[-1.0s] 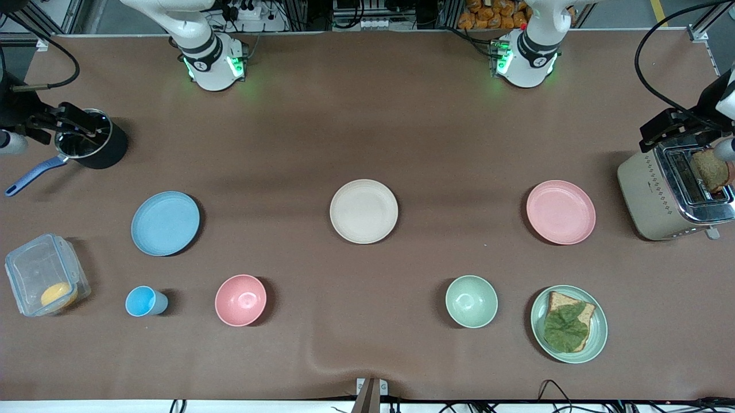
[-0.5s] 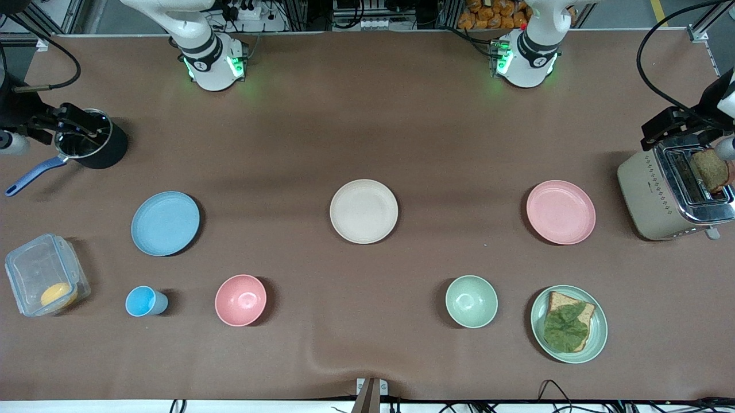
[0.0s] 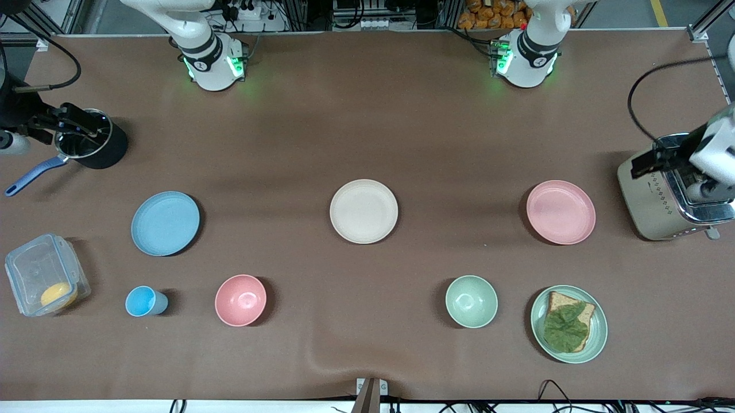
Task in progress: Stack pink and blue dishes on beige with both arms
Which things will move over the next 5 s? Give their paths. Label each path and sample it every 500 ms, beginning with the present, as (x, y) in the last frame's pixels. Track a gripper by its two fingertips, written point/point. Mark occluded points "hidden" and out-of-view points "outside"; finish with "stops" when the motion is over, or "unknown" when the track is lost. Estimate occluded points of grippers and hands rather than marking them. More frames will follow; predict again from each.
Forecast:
pink plate: (560, 212) (560, 212) (560, 212) (560, 212) (559, 217) (514, 218) (432, 205) (381, 205) (367, 208) stops
robot's left gripper: (635, 175)/(679, 172) (605, 199)/(639, 196) (585, 213)/(614, 209) (586, 213)/(604, 210) (594, 214)/(596, 214) (561, 222)/(563, 222) (466, 203)/(468, 203) (411, 196)/(413, 196) (396, 197)/(398, 197) (392, 202)/(401, 199) (461, 224)/(496, 211)
robot's right gripper: (52, 140)/(99, 140) (53, 140)/(99, 140) (55, 140)/(100, 140) (55, 140)/(101, 140) (59, 150)/(102, 152) (64, 180)/(97, 185) (96, 202)/(126, 207) (125, 210)/(152, 213) (136, 218)/(153, 219) (141, 220)/(145, 220) (127, 211)/(129, 211)

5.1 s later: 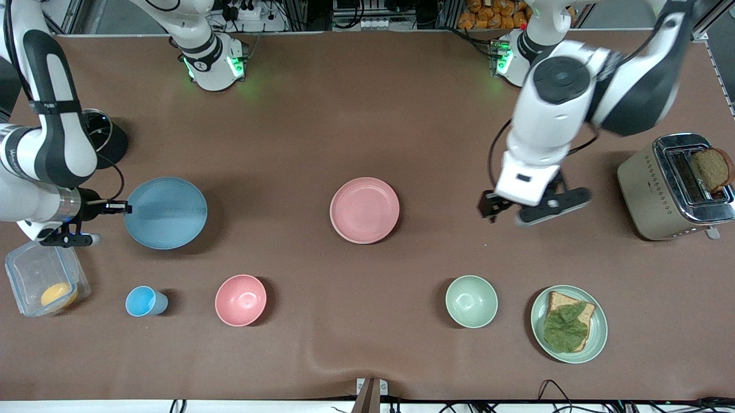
blue plate: (165, 213) (247, 207) (315, 209) (340, 210) (350, 209) (360, 209) stops
robot's left gripper: (490, 219)/(528, 206) (570, 206)/(617, 198) (622, 180)/(673, 173) (620, 180)/(670, 174) (618, 179)/(667, 173) (612, 179)/(660, 173) (611, 178)/(660, 173) (612, 178)/(660, 173) (612, 179)/(660, 173) (615, 179)/(663, 173) (617, 179)/(666, 172)
robot's right gripper: (128, 209)/(129, 209) (207, 198)/(208, 198) (283, 201)/(284, 201) (323, 196)/(324, 196) (328, 196)/(329, 196) (329, 193)/(336, 195) (285, 200)/(313, 207) (203, 210)/(235, 213) (154, 204)/(185, 204) (121, 189)/(157, 187) (72, 161)/(116, 156)

